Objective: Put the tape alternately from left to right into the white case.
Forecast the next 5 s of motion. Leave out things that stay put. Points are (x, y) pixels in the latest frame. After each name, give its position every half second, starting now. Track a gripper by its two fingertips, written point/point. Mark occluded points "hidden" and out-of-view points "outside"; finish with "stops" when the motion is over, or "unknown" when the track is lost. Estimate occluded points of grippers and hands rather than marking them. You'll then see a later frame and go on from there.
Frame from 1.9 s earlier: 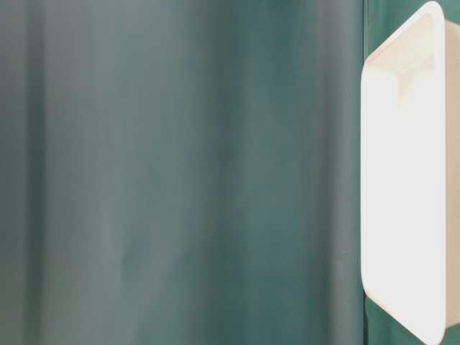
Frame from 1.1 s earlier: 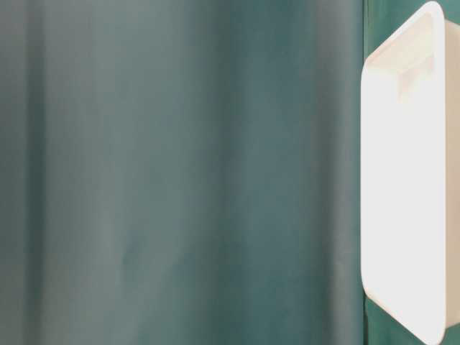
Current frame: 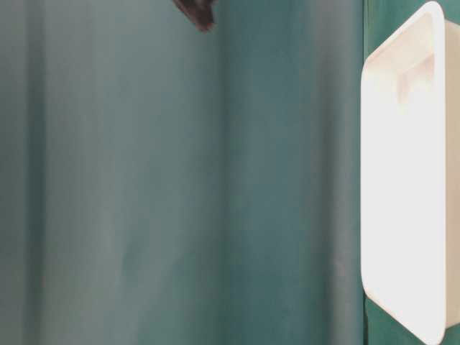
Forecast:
left gripper: (208, 29)/(213, 2) (269, 46)/(284, 20) (322, 58)/(346, 33) (346, 51)/(374, 26) (358, 52)/(389, 27) (372, 38)/(402, 9) (404, 62)/(423, 36) (435, 86)/(443, 63) (459, 107)/(459, 87) (459, 117)/(459, 96) (459, 126)/(459, 108)

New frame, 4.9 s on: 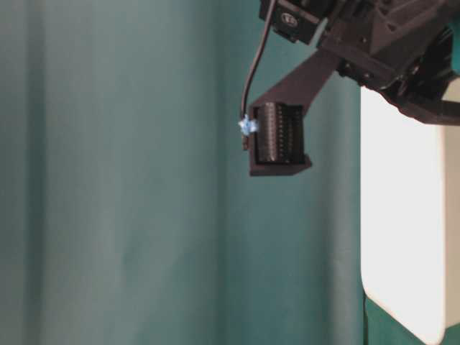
yellow tape roll: hidden hidden hidden (440, 139) (375, 162) (348, 174) (372, 170) (375, 169) (385, 168) (405, 172) (405, 172)
left gripper: (459, 124)/(459, 104) (459, 137)/(459, 126) (440, 144)/(447, 135) (420, 152)/(433, 145) (362, 167)/(370, 165) (341, 175)/(344, 174) (365, 172)/(369, 170) (368, 170)/(372, 170) (374, 170)/(378, 170) (375, 178)/(379, 178) (360, 180)/(366, 180)

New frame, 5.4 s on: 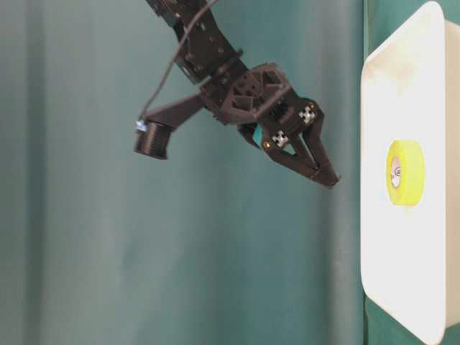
left gripper: (330, 184)/(336, 183) (337, 177)/(361, 180) (382, 155)/(418, 152) (422, 131)/(459, 125) (423, 130)/(459, 124) (426, 130)/(459, 123) (430, 130)/(459, 122) stops

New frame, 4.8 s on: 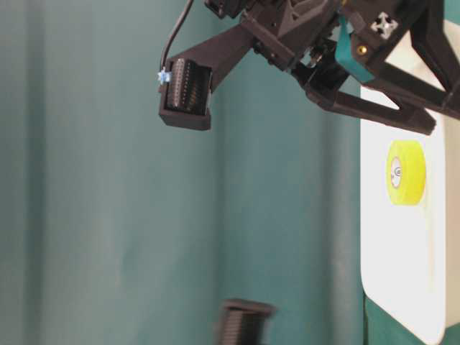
black tape roll: hidden (428, 341) (379, 292) (401, 262) (426, 253) (431, 254) stops
left gripper: (433, 129)/(459, 121) (433, 129)/(459, 121) (432, 131)/(459, 123) (431, 133)/(459, 126) (431, 134)/(459, 127) (430, 135)/(459, 128) (430, 135)/(459, 128) (430, 136)/(459, 129) (429, 137)/(459, 130) (431, 136)/(459, 129) (451, 144)/(459, 138)
right gripper: outside (405, 341)/(415, 344) (364, 289)/(372, 289) (389, 260)/(396, 260) (397, 255)/(407, 255) (384, 268)/(400, 267) (398, 289)/(422, 288) (419, 311)/(451, 310) (447, 338)/(459, 338) (453, 341)/(459, 344) (453, 341)/(459, 344)

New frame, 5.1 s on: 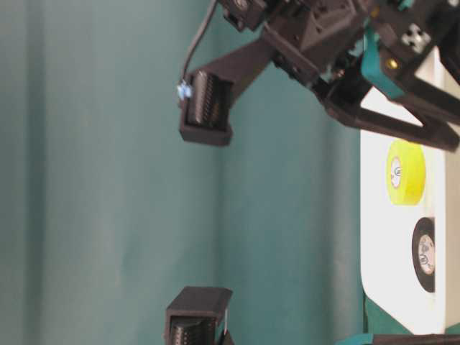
blue tape roll: hidden hidden hidden hidden hidden hidden (398, 192) (383, 166) (381, 115) (398, 107) (414, 98)
left gripper: (456, 147)/(459, 141) (459, 201)/(459, 200) (459, 217)/(459, 218) (459, 221)/(459, 222) (459, 216)/(459, 220) (429, 206)/(448, 208) (393, 193)/(431, 194) (377, 170)/(409, 172) (377, 120)/(403, 122) (385, 112)/(412, 112) (394, 103)/(422, 103)

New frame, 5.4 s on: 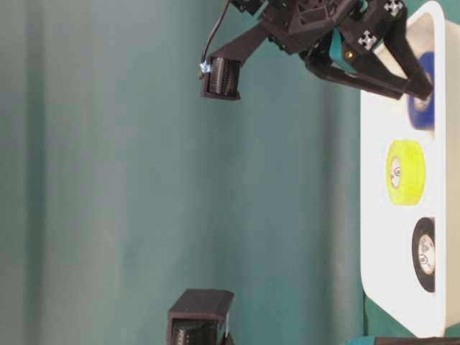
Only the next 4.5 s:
left gripper: (400, 96)/(429, 95) (392, 99)/(424, 98) (367, 106)/(400, 100) (372, 103)/(410, 84) (377, 99)/(416, 79) (386, 91)/(427, 70) (393, 84)/(436, 62) (392, 86)/(434, 63) stops
right gripper: (456, 344)/(459, 344) (456, 344)/(459, 344) (456, 344)/(459, 344) (456, 341)/(459, 343) (459, 330)/(459, 333) (459, 316)/(459, 318) (459, 301)/(459, 301) (459, 295)/(459, 295) outside outside

